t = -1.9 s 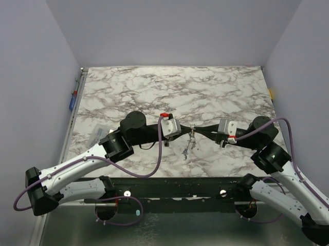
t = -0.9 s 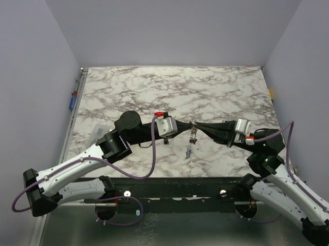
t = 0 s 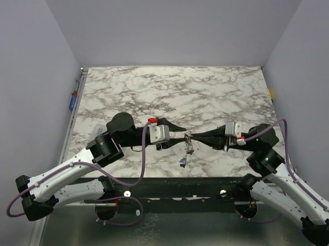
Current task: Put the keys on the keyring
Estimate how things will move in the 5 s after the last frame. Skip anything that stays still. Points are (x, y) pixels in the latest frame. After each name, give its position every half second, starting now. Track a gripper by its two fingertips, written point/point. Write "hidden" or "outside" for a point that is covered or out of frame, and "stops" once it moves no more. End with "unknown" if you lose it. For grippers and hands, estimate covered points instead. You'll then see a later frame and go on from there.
robot's left gripper: (187, 131)/(187, 139) (188, 132)/(188, 140) (190, 134)/(190, 138) (191, 134)/(191, 134) (189, 130)/(189, 130) (187, 136)/(187, 136) (189, 138)/(189, 138) (193, 138)/(193, 138) stops
robot's right gripper: (191, 135)/(191, 135) (191, 136)/(191, 136) (191, 136)/(191, 136) (192, 136)/(192, 134) (194, 138)/(196, 126) (197, 138)/(198, 125) (197, 143)/(198, 129) (196, 141)/(196, 129) (196, 140)/(197, 129) (196, 142)/(196, 134) (196, 139)/(196, 135)

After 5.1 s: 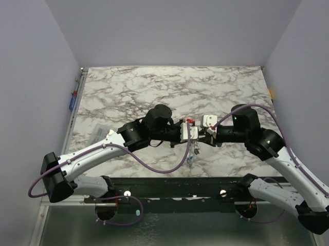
large metal keyring with tagged keys: (193, 151) (193, 151) (193, 150) (189, 150) (188, 149) (185, 148) (185, 147) (189, 141) (187, 137) (187, 135) (186, 143)
robot's left gripper: (195, 138)/(195, 138) (195, 138)/(195, 138) (194, 132)/(194, 140) (187, 127)/(188, 137) (188, 130)/(188, 135) (189, 134)/(189, 134) (188, 133)/(188, 133) (190, 126)/(190, 126) (187, 130)/(187, 130) (181, 132)/(181, 136) (175, 129)/(177, 137)
robot's right gripper: (195, 140)/(196, 135) (195, 138)/(195, 137) (196, 137)/(196, 137) (195, 134)/(195, 134) (192, 134)/(192, 134) (192, 134)/(192, 134) (191, 129)/(191, 129) (192, 121)/(192, 121) (193, 119)/(193, 119) (193, 118)/(193, 118) (188, 136)/(188, 136)

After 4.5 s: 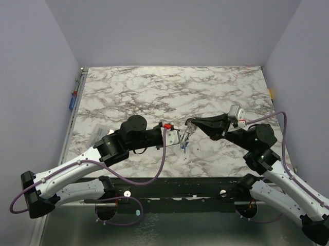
large metal keyring with tagged keys: (187, 135) (186, 143) (185, 150) (184, 153) (185, 151) (185, 150) (187, 150) (189, 151) stops
robot's left gripper: (180, 132)/(181, 136) (175, 129)/(177, 138) (182, 135)/(182, 145) (188, 137)/(188, 144) (189, 137)/(189, 140) (189, 136)/(189, 136) (190, 135)/(190, 135) (191, 136)/(191, 136) (191, 139)/(191, 139) stops
robot's right gripper: (193, 118)/(193, 118) (188, 136)/(188, 136) (188, 141)/(188, 141) (189, 141)/(189, 141) (189, 139)/(189, 139) (189, 137)/(189, 135) (193, 140)/(193, 128) (197, 139)/(198, 128) (196, 138)/(196, 131) (195, 139)/(195, 134) (194, 137)/(194, 134)

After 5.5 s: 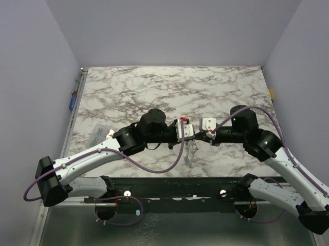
large metal keyring with tagged keys: (191, 151) (191, 148) (188, 145) (188, 146) (192, 147) (191, 146) (190, 147) (189, 146) (191, 144) stops
robot's left gripper: (192, 137)/(192, 137) (191, 131)/(192, 138) (184, 127)/(186, 136) (187, 127)/(188, 133) (191, 130)/(192, 135) (192, 131)/(193, 138) (194, 134)/(194, 134) (195, 132)/(195, 132) (195, 130)/(195, 130) (193, 129)/(193, 129) (191, 129)/(191, 129)
robot's right gripper: (193, 136)/(193, 136) (193, 134)/(193, 134) (194, 131)/(194, 131) (195, 132)/(195, 132) (196, 132)/(196, 132) (197, 132)/(197, 132) (197, 132)/(197, 132) (197, 129)/(197, 129) (196, 126)/(196, 126) (197, 123)/(197, 123) (196, 127)/(196, 127)

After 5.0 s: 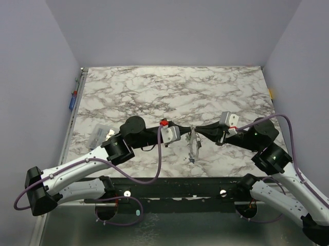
large metal keyring with tagged keys: (193, 144) (192, 145) (190, 146) (187, 145) (189, 145) (190, 142) (192, 134) (195, 125) (194, 117) (189, 117) (186, 123)
robot's left gripper: (191, 129)/(191, 129) (189, 130)/(189, 130) (188, 130)/(188, 130) (186, 130)/(186, 130) (180, 125)/(184, 136) (170, 126)/(176, 144) (173, 133)/(181, 145) (182, 126)/(192, 141) (186, 122)/(186, 122) (178, 124)/(178, 124) (171, 131)/(171, 131)
robot's right gripper: (196, 127)/(196, 127) (194, 130)/(194, 130) (191, 132)/(191, 132) (191, 132)/(191, 132) (192, 131)/(192, 131) (195, 127)/(195, 127) (200, 112)/(200, 112) (201, 106)/(201, 106) (202, 105)/(202, 105) (203, 106)/(204, 105) (199, 117)/(208, 101)

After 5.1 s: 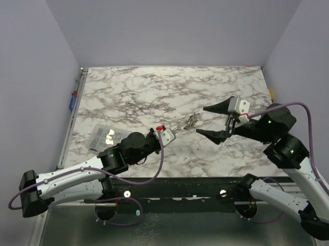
large metal keyring with tagged keys: (186, 125) (183, 133) (179, 142) (180, 143) (184, 143) (185, 137) (182, 130) (178, 123) (178, 126) (181, 132) (184, 131)
robot's left gripper: (171, 132)/(171, 132) (173, 140)/(173, 140) (174, 142)/(174, 142) (174, 144)/(174, 144) (175, 144)/(175, 144) (152, 121)/(164, 142) (143, 130)/(156, 148) (134, 131)/(150, 146) (130, 129)/(148, 142) stops
robot's right gripper: (196, 128)/(203, 108) (184, 140)/(183, 125) (182, 141)/(181, 136) (182, 143)/(182, 137) (182, 143)/(182, 142) (187, 127)/(187, 126) (183, 107)/(184, 107) (181, 114)/(181, 114) (161, 112)/(161, 112) (184, 127)/(185, 127) (189, 123)/(191, 124)

